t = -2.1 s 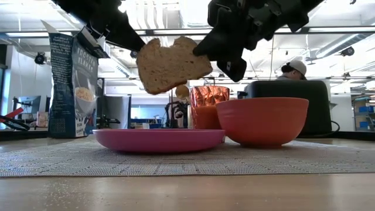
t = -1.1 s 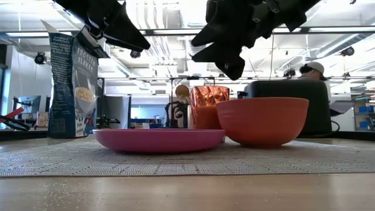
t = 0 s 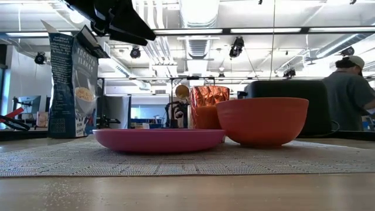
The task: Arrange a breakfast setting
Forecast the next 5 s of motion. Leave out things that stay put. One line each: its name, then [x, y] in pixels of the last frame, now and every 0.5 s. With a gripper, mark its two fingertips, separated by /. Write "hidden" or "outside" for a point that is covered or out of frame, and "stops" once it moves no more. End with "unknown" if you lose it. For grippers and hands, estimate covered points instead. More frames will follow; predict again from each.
red apple: hidden hidden hidden hidden hidden hidden hidden hidden hidden [252, 8] [198, 13]
robot's left gripper: [146, 43]/[154, 37] [147, 43]/[153, 38] [147, 43]/[153, 39] [147, 43]/[153, 39] [148, 42]/[153, 38] [148, 42]/[153, 38] [149, 42]/[153, 37] [149, 42]/[153, 37] [149, 42]/[153, 37] [152, 36]/[157, 30] [164, 16]/[167, 0]
robot's right gripper: outside outside outside outside outside outside outside outside outside [246, 4]/[255, 16] [194, 1]/[202, 10]

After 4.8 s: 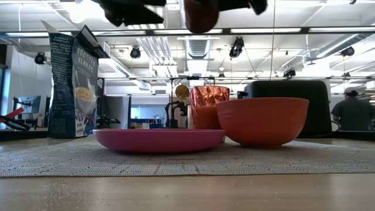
red apple: [201, 14] [194, 11] [185, 7] [173, 2] [168, 0] [168, 0] [169, 0] [166, 6] [150, 65] [120, 114] [127, 120]
robot's left gripper: [161, 22]/[164, 6] [166, 12]/outside [168, 7]/outside [173, 5]/outside [174, 5]/outside [174, 4]/outside [174, 3]/outside [170, 15]/[172, 5] [145, 75]/[151, 73] [103, 126]/[102, 129] [116, 129]/[114, 131]
robot's right gripper: outside/[206, 11] [194, 3]/[202, 11] outside outside outside outside outside outside [200, 1]/[209, 13] [202, 11]/[211, 20] [204, 15]/[213, 23]

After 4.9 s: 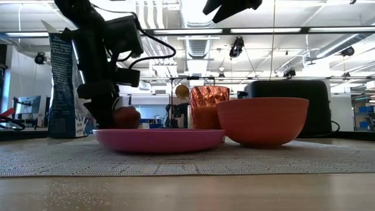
red apple: [125, 120] [136, 122] [146, 125] stops
robot's left gripper: [112, 131]/[111, 134] [129, 118]/[127, 120] [138, 106]/[134, 106] [143, 94]/[140, 97] [125, 88]/[122, 91] [126, 44]/[122, 30] [137, 34]/[133, 22] [134, 34]/[134, 23] [131, 37]/[132, 28] stops
robot's right gripper: [204, 14]/[213, 22] [206, 19]/[214, 27] [210, 32]/[219, 37] [220, 56]/[229, 59] [211, 63]/[220, 66] [207, 72]/[215, 75] [193, 68]/[201, 73] [186, 93]/[193, 97] [185, 99]/[192, 102] [185, 104]/[192, 107] [187, 106]/[188, 106]

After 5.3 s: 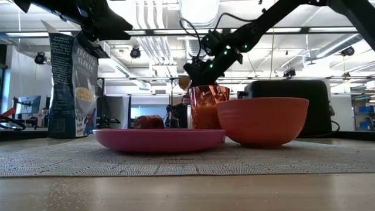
wooden spoon: [193, 95] [203, 70] [240, 63] [278, 69] [311, 77] [324, 96] [339, 90] [333, 110] [315, 130] [306, 138] [306, 140]
orange bowl: [262, 121] [262, 121] [262, 121] [262, 121] [262, 121] [264, 120] [263, 121] [263, 121] [259, 121] [250, 120] [244, 120]
pink plate: [159, 140] [159, 140] [159, 140] [159, 140] [159, 140] [159, 140] [159, 140] [159, 140] [154, 140] [144, 140] [135, 140]
robot's left gripper: [130, 38]/[132, 29] [130, 38]/[132, 29] [130, 38]/[132, 29] [128, 45]/[129, 36] [127, 50]/[125, 41] stops
robot's right gripper: [186, 97]/[186, 97] [198, 74]/[198, 74] [227, 64]/[227, 64] [260, 75]/[260, 75] [288, 88]/[288, 88] [292, 107]/[292, 107] [321, 100]/[322, 100] [313, 116]/[313, 116] [294, 135]/[294, 135] [278, 145]/[278, 145] [275, 141]/[278, 143]

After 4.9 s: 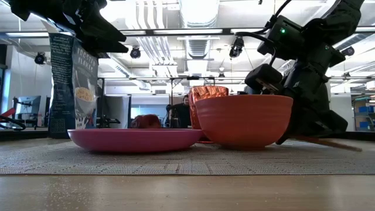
robot's left gripper: [128, 51]/[126, 40] [128, 49]/[126, 38] [129, 48]/[128, 34] [126, 49]/[122, 35] [126, 47]/[120, 30] [122, 58]/[114, 45] [122, 58]/[115, 44] [121, 51]/[114, 33] [105, 53]/[95, 35] [99, 45]/[86, 25] [96, 39]/[83, 18]
robot's right gripper: [276, 143]/[277, 144] [281, 122]/[291, 129] [272, 95]/[279, 101] [261, 72]/[264, 77] [252, 64]/[253, 68] [265, 78]/[266, 82] stops

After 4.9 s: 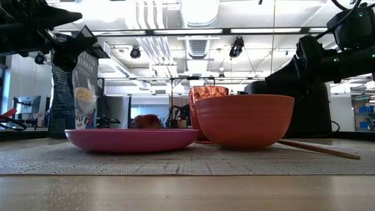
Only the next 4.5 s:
robot's right gripper: [266, 80]/[267, 84] [266, 80]/[267, 84] [266, 80]/[267, 84] [267, 77]/[267, 81] [277, 65]/[277, 69] [287, 61]/[286, 65] [289, 64]/[288, 70] stops

